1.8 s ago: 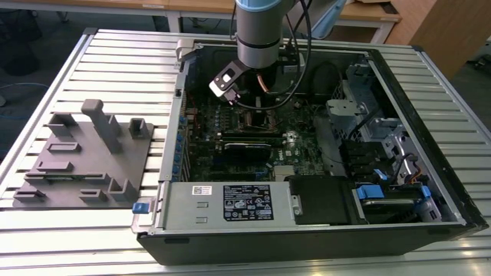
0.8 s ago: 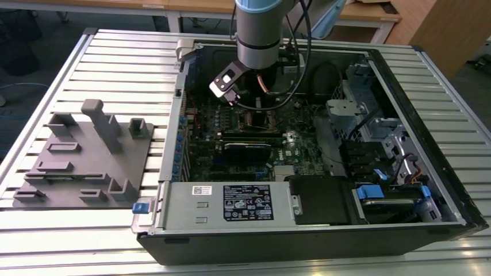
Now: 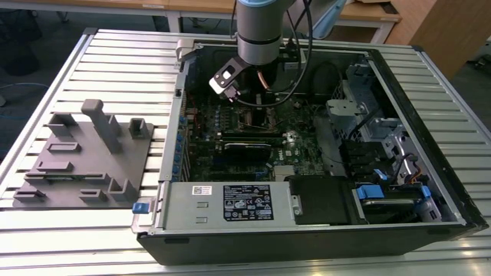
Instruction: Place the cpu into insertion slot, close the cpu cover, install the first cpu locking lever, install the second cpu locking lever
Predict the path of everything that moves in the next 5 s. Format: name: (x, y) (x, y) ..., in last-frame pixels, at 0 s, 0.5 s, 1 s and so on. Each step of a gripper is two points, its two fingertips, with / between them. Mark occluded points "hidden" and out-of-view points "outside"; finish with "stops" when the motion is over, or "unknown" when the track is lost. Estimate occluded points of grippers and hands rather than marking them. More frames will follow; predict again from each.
gripper: (256, 131)/(255, 115) (257, 129)/(255, 113) (257, 128)/(255, 113) (257, 128)/(255, 113) (256, 125)/(256, 117) (256, 122)/(256, 119) stops

